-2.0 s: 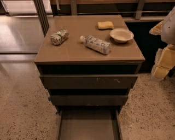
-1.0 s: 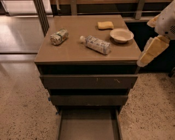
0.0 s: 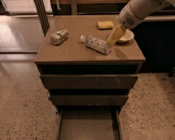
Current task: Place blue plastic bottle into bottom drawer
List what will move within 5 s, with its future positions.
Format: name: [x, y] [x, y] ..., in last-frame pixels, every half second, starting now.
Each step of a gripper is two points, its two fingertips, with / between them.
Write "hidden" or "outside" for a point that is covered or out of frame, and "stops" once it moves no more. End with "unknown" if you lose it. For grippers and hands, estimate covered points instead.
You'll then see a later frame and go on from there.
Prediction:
robot gripper with yellow fingers: [107, 47]/[116, 19] [97, 47]/[105, 24] [91, 49]/[98, 28] [91, 53]/[98, 33] [92, 56]/[99, 37] [92, 55]/[98, 40] [92, 53]/[97, 43] [92, 53]/[96, 44] [93, 53]/[96, 45] [91, 50]/[95, 41] [88, 49]/[92, 40]

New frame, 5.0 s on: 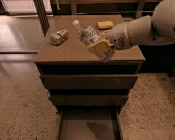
blue plastic bottle: [95, 42] [106, 63] [113, 77] [119, 87] [124, 98] [116, 109] [108, 119] [105, 123] [103, 127] [100, 127] [99, 124]
robot gripper with yellow fingers: [88, 49]/[92, 40] [98, 69]/[101, 60] [105, 81]/[107, 74] [110, 90]/[112, 85] [116, 99]/[117, 95] [109, 109]/[110, 106] [102, 119]/[103, 116] [100, 122]/[101, 120] [98, 125]/[100, 123] [95, 124]/[97, 122] [94, 122]/[96, 120]

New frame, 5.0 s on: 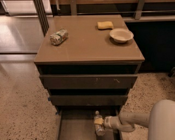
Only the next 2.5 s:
blue plastic bottle: [99, 124] [99, 125] [99, 126] [98, 127] [98, 127] [94, 130]
robot gripper with yellow fingers: [94, 122]/[96, 120] [95, 122]/[96, 120] [94, 124]/[95, 122] [94, 125]/[95, 123] [94, 125]/[95, 123] [93, 122]/[95, 126]

